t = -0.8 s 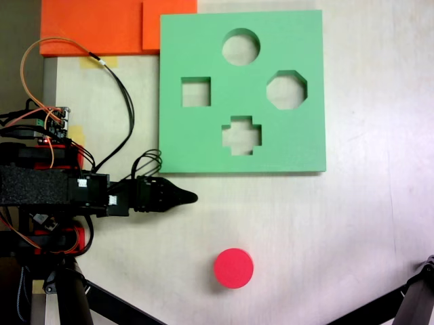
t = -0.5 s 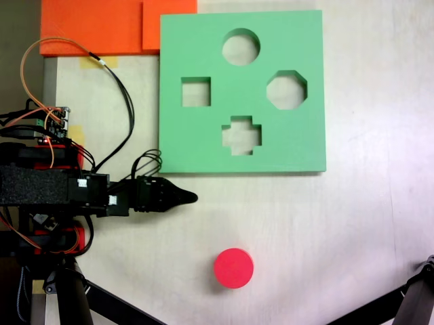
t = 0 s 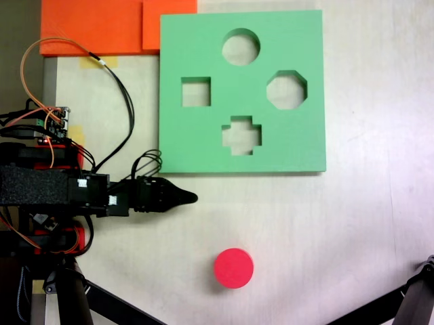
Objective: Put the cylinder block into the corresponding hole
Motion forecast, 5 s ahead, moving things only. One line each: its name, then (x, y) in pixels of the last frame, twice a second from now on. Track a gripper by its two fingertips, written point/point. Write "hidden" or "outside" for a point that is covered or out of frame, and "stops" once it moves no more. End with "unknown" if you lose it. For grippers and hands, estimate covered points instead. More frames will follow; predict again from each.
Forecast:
red cylinder block: (234, 268) (234, 268) (234, 268) (234, 268) (234, 268) (236, 268) (238, 269) (242, 269) (249, 265) (252, 252) (238, 205)
gripper: (192, 194)/(164, 194) (204, 204)/(185, 194) (203, 216)/(199, 193) (195, 219)/(192, 185) (216, 235)/(207, 198) (228, 268)/(223, 226) (248, 287)/(249, 244) (257, 291)/(259, 249) (266, 280)/(267, 250) (264, 275)/(267, 245) (281, 141)/(269, 122)

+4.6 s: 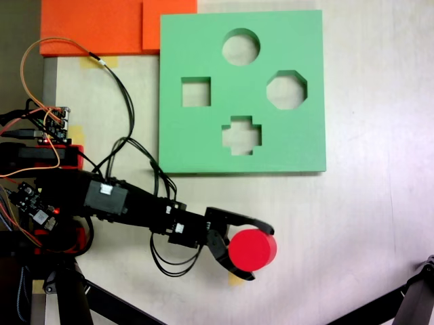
red cylinder block: (253, 250) (234, 194) (215, 139) (212, 87) (233, 39) (239, 33) (241, 36) (241, 43) stops
gripper: (267, 264)/(272, 234) (276, 96)/(258, 84) (238, 85)/(217, 79) (238, 81)/(219, 73) (254, 20)/(230, 22) (254, 22)/(229, 27) (261, 24)/(235, 28) (261, 36)/(231, 41) (238, 77)/(199, 77) (220, 127)/(212, 118) (229, 170)/(217, 174)

